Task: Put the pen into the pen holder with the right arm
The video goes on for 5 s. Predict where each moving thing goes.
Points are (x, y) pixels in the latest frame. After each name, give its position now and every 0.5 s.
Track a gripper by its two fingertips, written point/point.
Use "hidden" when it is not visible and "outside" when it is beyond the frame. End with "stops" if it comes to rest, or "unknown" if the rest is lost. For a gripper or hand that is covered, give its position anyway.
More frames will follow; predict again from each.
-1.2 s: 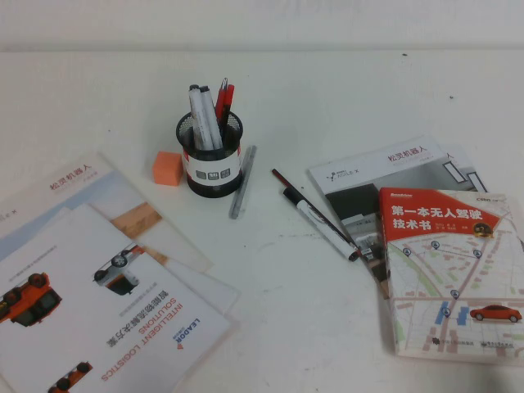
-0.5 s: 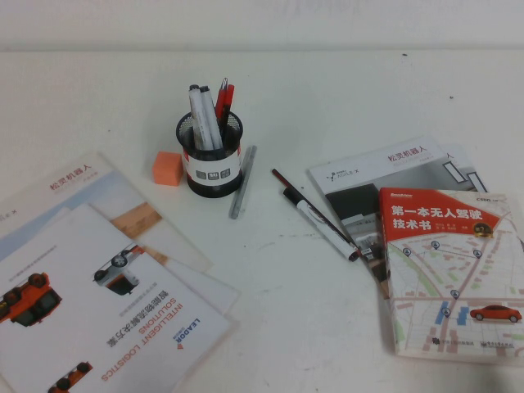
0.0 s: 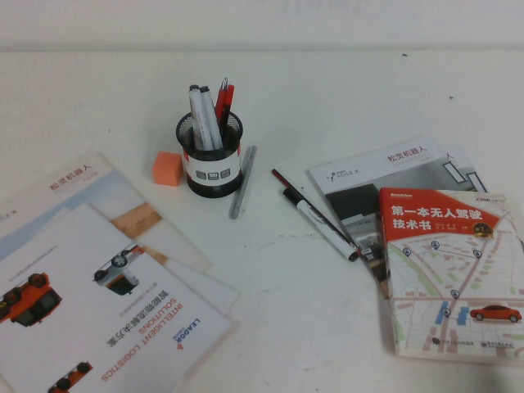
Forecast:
white marker with black cap: (321, 223) (321, 223) (321, 223) (321, 223) (321, 223) (321, 223) (321, 223) (321, 223) (316, 197) (266, 128) (205, 52)
robot's right gripper: outside outside outside outside (501, 260)/(501, 260) (377, 235)/(379, 233) (297, 217)/(309, 204) (305, 223)/(316, 211) (304, 202)/(310, 196) (225, 87)/(233, 83) (204, 40)/(212, 36)

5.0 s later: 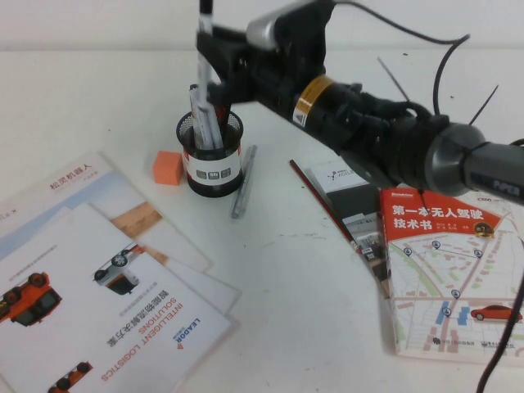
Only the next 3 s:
white marker with black cap: (205, 52) (225, 96) (222, 128) (224, 132) stops
robot's right gripper: (204, 40)/(212, 36) (219, 85)/(230, 79) (254, 53)/(257, 52) (412, 118)/(412, 118) outside outside outside

